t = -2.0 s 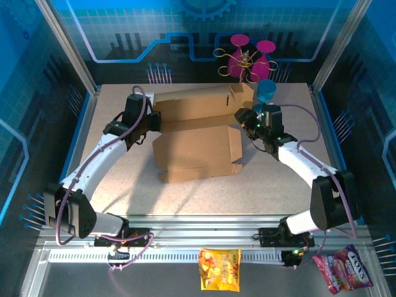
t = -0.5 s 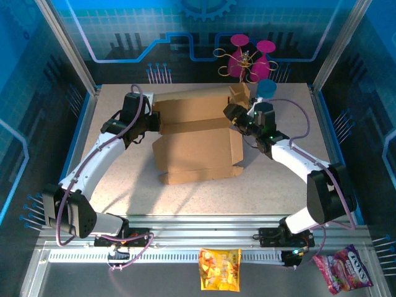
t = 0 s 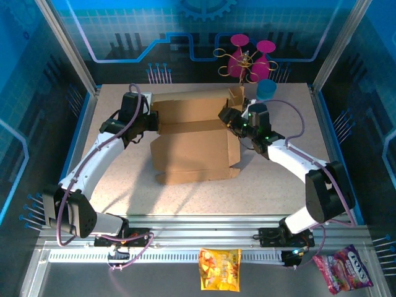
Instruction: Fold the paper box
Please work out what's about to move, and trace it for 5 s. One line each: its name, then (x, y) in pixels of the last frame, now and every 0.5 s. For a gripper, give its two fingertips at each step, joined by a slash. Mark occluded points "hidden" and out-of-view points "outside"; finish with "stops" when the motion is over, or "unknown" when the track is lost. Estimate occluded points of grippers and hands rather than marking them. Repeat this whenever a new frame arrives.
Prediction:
brown cardboard box: (195, 135) (196, 131) (198, 130) (198, 129) (198, 129) (196, 129) (194, 131) (193, 133) (193, 132) (191, 127) (191, 124)
robot's left gripper: (154, 118)/(155, 118) (153, 115)/(154, 115) (155, 112)/(156, 112) (158, 112)/(158, 112) (157, 110)/(158, 110) (157, 110)/(158, 110) (157, 110)/(157, 110) (157, 111)/(157, 111) (156, 111)/(157, 111) (152, 111)/(153, 111) (151, 111)/(152, 111)
robot's right gripper: (219, 113)/(225, 120) (247, 93)/(253, 97) (258, 92)/(263, 93) (250, 95)/(253, 93) (237, 102)/(241, 98) (230, 104)/(234, 99) (224, 108)/(230, 100) (225, 111)/(230, 104) (222, 113)/(228, 105) (219, 101)/(225, 97) (223, 91)/(223, 91)

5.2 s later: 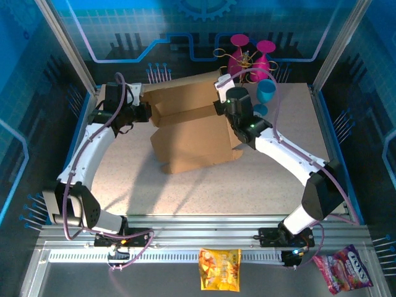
robot's right gripper: (222, 91)/(223, 90) (223, 96)/(224, 96) (228, 92)/(228, 91) (225, 89)/(229, 88) (226, 87)/(234, 84) (225, 83)/(234, 80) (224, 82)/(235, 79) (227, 81)/(230, 80) (229, 84)/(229, 84) (226, 91)/(226, 91) (225, 93)/(225, 93)

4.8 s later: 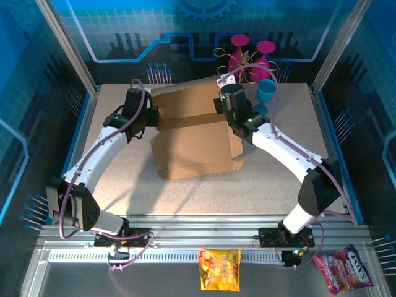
brown cardboard box: (194, 127) (193, 132) (191, 136) (187, 143) (187, 146) (188, 146) (189, 147) (191, 148) (193, 151) stops
robot's left gripper: (151, 114)/(152, 114) (151, 118)/(153, 118) (152, 122)/(154, 121) (151, 128)/(151, 128) (150, 132)/(154, 130) (152, 130)/(156, 129) (155, 130)/(155, 130) (152, 134)/(161, 132) (151, 135)/(164, 132) (147, 133)/(161, 129) (149, 143)/(161, 138)
robot's right gripper: (225, 92)/(226, 92) (222, 96)/(223, 96) (216, 98)/(217, 98) (211, 105)/(212, 104) (209, 107)/(209, 106) (210, 107)/(211, 107) (212, 109)/(213, 109) (213, 109)/(213, 109) (212, 110)/(212, 110) stops

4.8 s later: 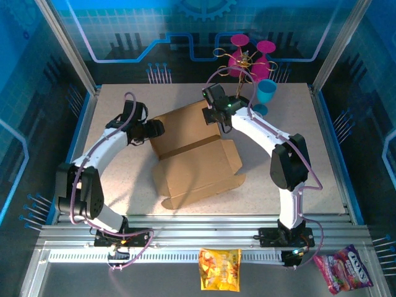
brown cardboard box: (192, 153) (191, 153) (191, 152) (190, 152) (190, 151) (188, 150) (185, 145) (183, 145) (184, 146) (182, 131) (181, 126)
robot's left gripper: (147, 135)/(161, 130) (150, 145)/(160, 141) (153, 146)/(156, 145) (152, 143)/(153, 142) (152, 138)/(153, 138) (150, 137)/(151, 136) (147, 132)/(148, 132) (144, 138)/(145, 138) (146, 140)/(147, 139) (142, 132)/(142, 132) (141, 126)/(141, 126)
robot's right gripper: (212, 113)/(213, 113) (212, 113)/(213, 113) (213, 113)/(214, 113) (214, 114)/(215, 114) (217, 113)/(218, 113) (210, 112)/(218, 110) (226, 119)/(237, 122) (213, 166)/(222, 177) (200, 176)/(208, 188) (206, 165)/(212, 177) (197, 157)/(202, 168)

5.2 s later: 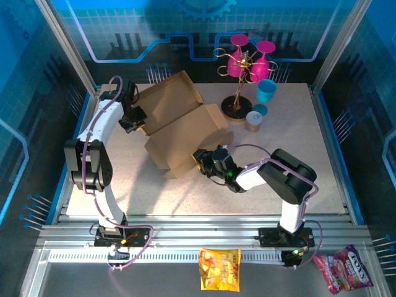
brown cardboard box: (181, 125) (181, 129) (180, 136) (179, 138) (178, 139) (178, 138) (184, 133) (200, 114) stops
robot's left gripper: (140, 127)/(141, 127) (140, 135)/(141, 135) (141, 145)/(153, 136) (140, 159)/(148, 151) (145, 158)/(148, 155) (147, 156)/(148, 156) (144, 143)/(152, 130) (144, 106)/(150, 99) (156, 90)/(168, 93) (165, 79)/(177, 90) (179, 81)/(184, 86)
robot's right gripper: (194, 154)/(196, 160) (195, 153)/(196, 154) (198, 157)/(199, 157) (200, 157)/(200, 157) (201, 158)/(201, 158) (201, 157)/(201, 157) (214, 150)/(215, 150) (230, 120)/(231, 119) (235, 111)/(235, 110) stops

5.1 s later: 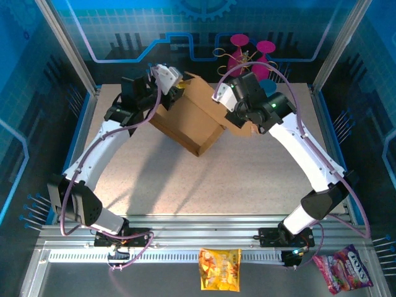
brown cardboard box: (201, 113) (197, 126) (192, 143) (191, 144) (191, 144) (191, 143) (187, 142) (183, 142) stops
robot's left gripper: (182, 83)/(185, 86) (175, 97)/(175, 97) (161, 120)/(162, 120) (158, 125)/(159, 125) (157, 122)/(157, 122) (157, 121)/(157, 122) (155, 121)/(155, 121) (153, 120)/(153, 120) (155, 118)/(155, 118) stops
robot's right gripper: (233, 109)/(233, 108) (221, 109)/(225, 105) (237, 83)/(250, 84) (240, 105)/(249, 115) (233, 118)/(239, 131) (231, 121)/(234, 135) (223, 118)/(225, 134) (218, 123)/(219, 138) (218, 127)/(219, 143) (219, 131)/(220, 147) (210, 132)/(210, 146)

